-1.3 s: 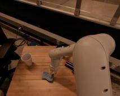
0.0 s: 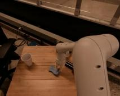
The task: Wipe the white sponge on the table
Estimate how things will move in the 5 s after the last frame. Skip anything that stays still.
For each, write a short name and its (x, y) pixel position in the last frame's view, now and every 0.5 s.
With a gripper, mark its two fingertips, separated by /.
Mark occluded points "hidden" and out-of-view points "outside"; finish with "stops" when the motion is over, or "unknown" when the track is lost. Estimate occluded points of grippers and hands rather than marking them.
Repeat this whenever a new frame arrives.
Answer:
blue-grey sponge: (54, 70) (54, 70) (53, 70) (52, 69) (52, 69) (51, 69) (51, 69) (50, 68) (50, 67) (43, 71) (37, 78)
robot's right gripper: (59, 70)/(59, 70) (56, 72)/(56, 72) (48, 80)/(49, 80) (54, 82)/(55, 82) (65, 78)/(66, 78) (64, 74)/(65, 74) (60, 70)/(61, 70) (56, 67)/(56, 67) (54, 66)/(55, 66) (48, 69)/(49, 68) (42, 75)/(42, 75)

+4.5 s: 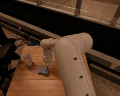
blue-grey sponge: (43, 71) (37, 78) (46, 76) (54, 75) (54, 71) (51, 68) (48, 68) (45, 69) stops
robot's right gripper: (48, 69)/(49, 68) (42, 75)/(42, 75) (49, 75)/(50, 75) (59, 73)/(60, 73) (59, 68)/(60, 68) (55, 66)/(55, 66) (52, 66)/(53, 66) (49, 66)/(50, 66) (49, 67)/(50, 67) (50, 67)/(50, 67) (50, 67)/(51, 67)

